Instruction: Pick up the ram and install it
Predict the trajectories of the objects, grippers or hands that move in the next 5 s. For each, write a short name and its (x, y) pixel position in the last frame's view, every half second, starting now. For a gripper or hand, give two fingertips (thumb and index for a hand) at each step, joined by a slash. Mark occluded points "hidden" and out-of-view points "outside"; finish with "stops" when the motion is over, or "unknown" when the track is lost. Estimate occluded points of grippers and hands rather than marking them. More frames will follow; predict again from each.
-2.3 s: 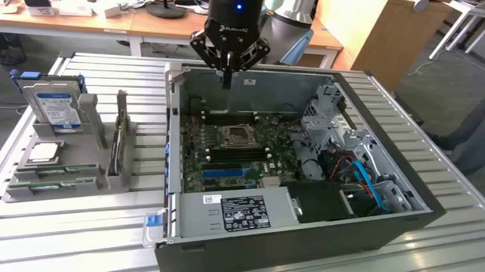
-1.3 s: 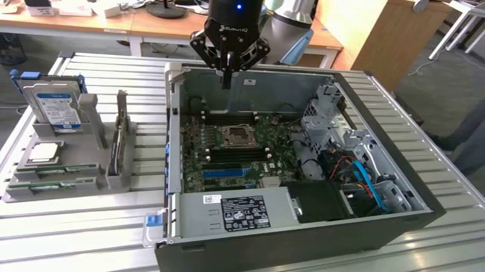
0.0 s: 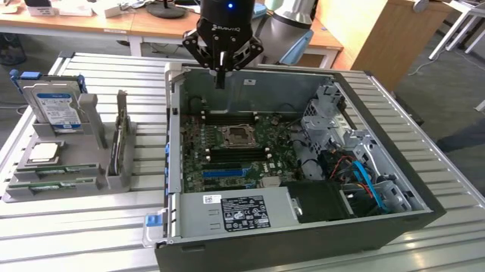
black robot gripper: (217, 88)/(222, 88) (214, 88)/(219, 88) (210, 88)/(215, 88) (205, 88)/(210, 88) (199, 88)/(204, 88) (194, 88)/(198, 88) (188, 87)/(193, 87) (182, 87)/(186, 87) (175, 87)/(180, 87) (169, 87)/(173, 87) (162, 87)/(167, 87)

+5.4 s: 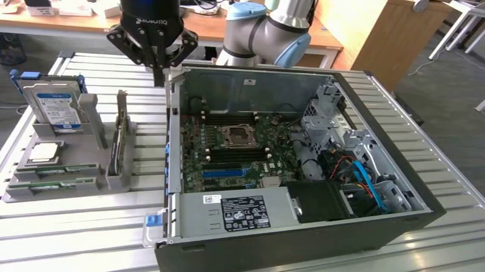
black robot gripper: (157, 87)/(161, 87) (150, 87)/(155, 87) (143, 86)/(149, 86) (136, 86)/(141, 86) (129, 86)/(134, 86) (121, 85)/(127, 85) (113, 85)/(119, 85) (105, 85)/(111, 85) (97, 85)/(103, 85) (88, 84)/(94, 84) (80, 84)/(86, 84)
hand on the right: outside outside outside (452, 97)/(437, 94) (444, 87)/(429, 84) (429, 70)/(415, 66) (433, 75)/(419, 72) (437, 80)/(423, 78) (441, 84)/(427, 83) (434, 90)/(421, 88) (425, 96)/(412, 92)

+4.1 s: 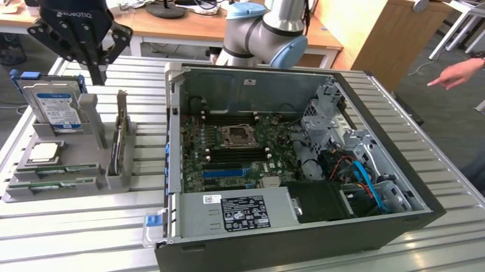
black robot gripper: (95, 85)/(102, 85) (87, 84)/(93, 84) (78, 84)/(84, 84) (69, 84)/(75, 84) (60, 84)/(66, 84) (51, 84)/(58, 83) (43, 83)/(49, 83) (34, 83)/(41, 82) (25, 82)/(32, 82) stops
hand on the right: (442, 85)/(427, 85) (432, 91)/(419, 89) (423, 98)/(410, 93) (413, 104)/(402, 98) (404, 110)/(393, 102) (402, 111)/(392, 103) (403, 111)/(393, 102) (403, 111)/(393, 102) (404, 110)/(394, 102) (404, 110)/(394, 102) (409, 111)/(399, 104)

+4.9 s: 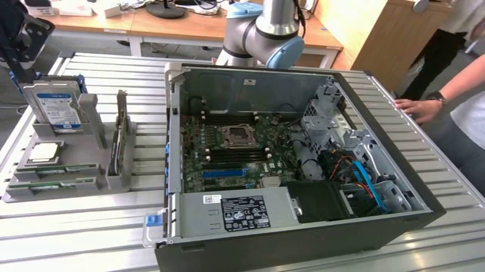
hand on the right: (404, 110)/(394, 102) (431, 114)/(419, 112) (455, 131)/(446, 138) (468, 158)/(467, 170) (460, 136)/(455, 141) (460, 131)/(455, 135) (461, 131)/(455, 136) (456, 136)/(451, 142) (452, 140)/(446, 149) (442, 128)/(434, 135) (429, 104)/(417, 108)
hand on the left: outside outside (444, 59)/(439, 62) (459, 77)/(455, 82) stops

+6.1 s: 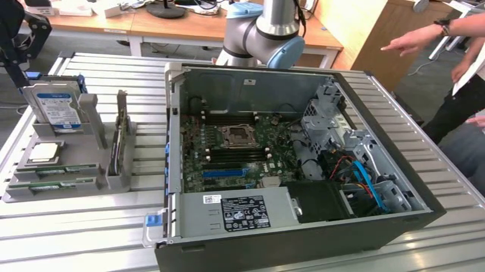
hand on the right: (400, 52)/(380, 49) (419, 70)/(401, 66) (438, 88)/(421, 82) (456, 106)/(442, 99) (462, 113)/(448, 105) (459, 113)/(444, 104) (456, 113)/(440, 103) (453, 113)/(437, 102) (451, 116)/(434, 105) (453, 132)/(439, 122) (455, 149)/(444, 139)

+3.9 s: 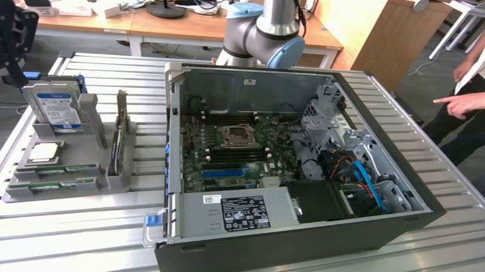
hand on the right: (450, 113)/(433, 101) (452, 129)/(438, 119) (455, 145)/(443, 136) (457, 162)/(448, 153) (461, 174)/(455, 168) (465, 179)/(460, 173) stops

